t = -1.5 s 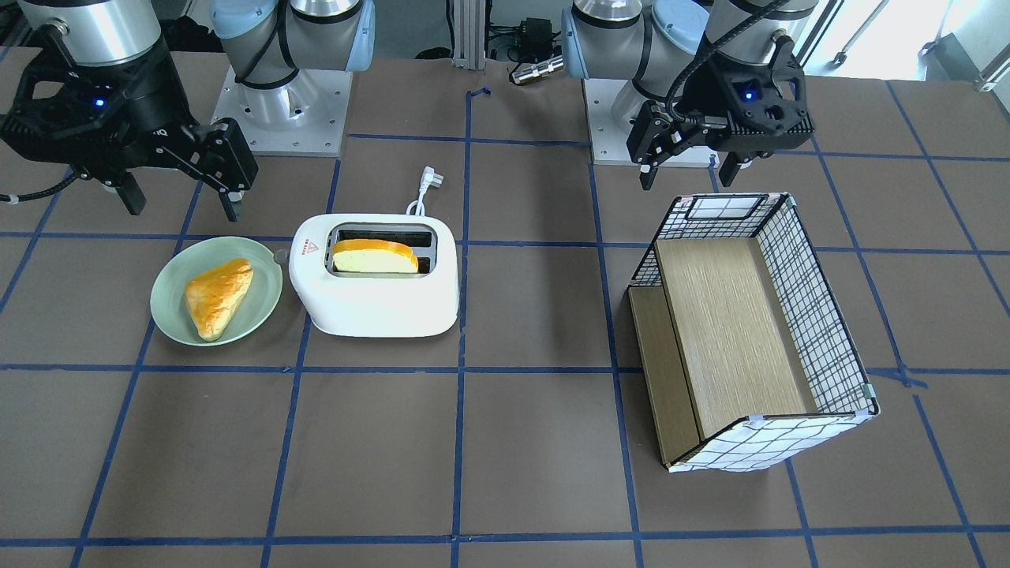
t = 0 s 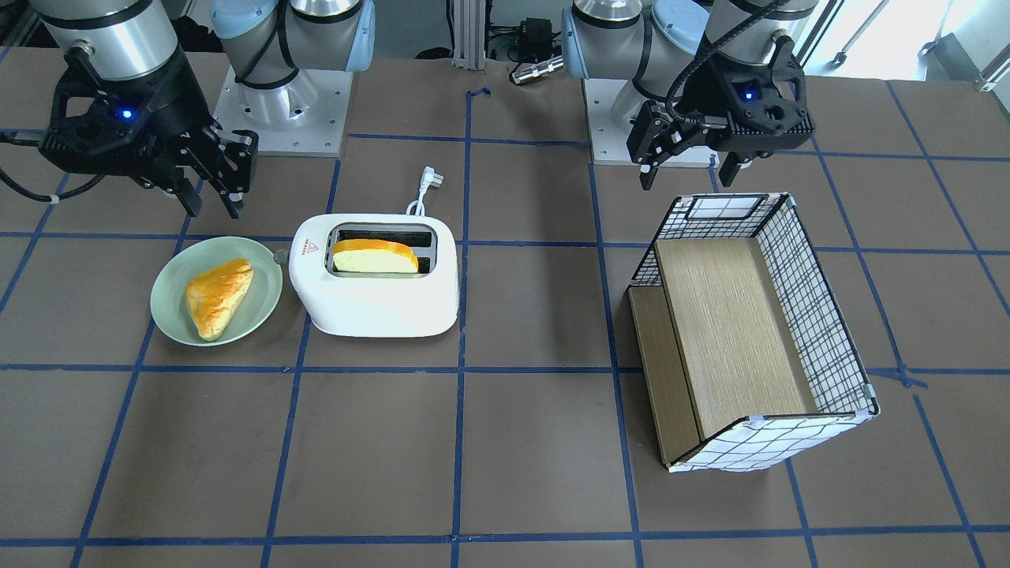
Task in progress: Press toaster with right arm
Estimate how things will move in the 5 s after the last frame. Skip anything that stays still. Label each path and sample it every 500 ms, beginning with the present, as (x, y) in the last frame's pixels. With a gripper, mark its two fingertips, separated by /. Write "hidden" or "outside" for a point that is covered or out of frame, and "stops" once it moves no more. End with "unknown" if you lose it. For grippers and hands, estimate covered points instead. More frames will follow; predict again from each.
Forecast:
robot's right gripper: (240, 214)/(206, 212) (251, 216)/(251, 216) (266, 232)/(265, 232) (278, 246)/(278, 246) (278, 255)/(278, 255) (282, 257)/(282, 257) (283, 265)/(283, 265) (285, 271)/(285, 271) (291, 274)/(291, 274) (277, 273)/(277, 273) (230, 255)/(230, 255)

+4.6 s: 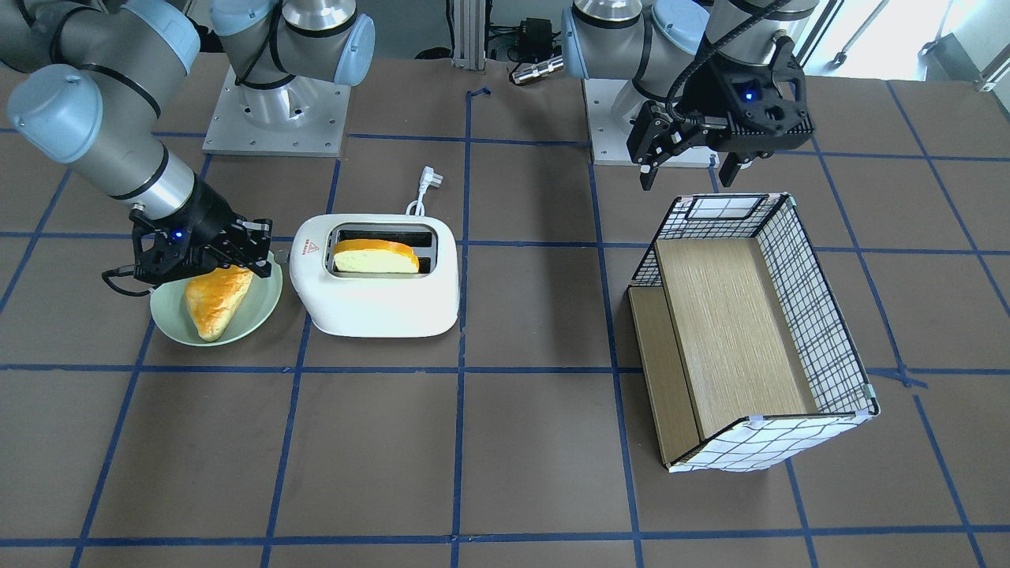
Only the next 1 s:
robot's right gripper: (268, 271)/(267, 271) (214, 245)/(214, 245) (173, 184)/(173, 184)

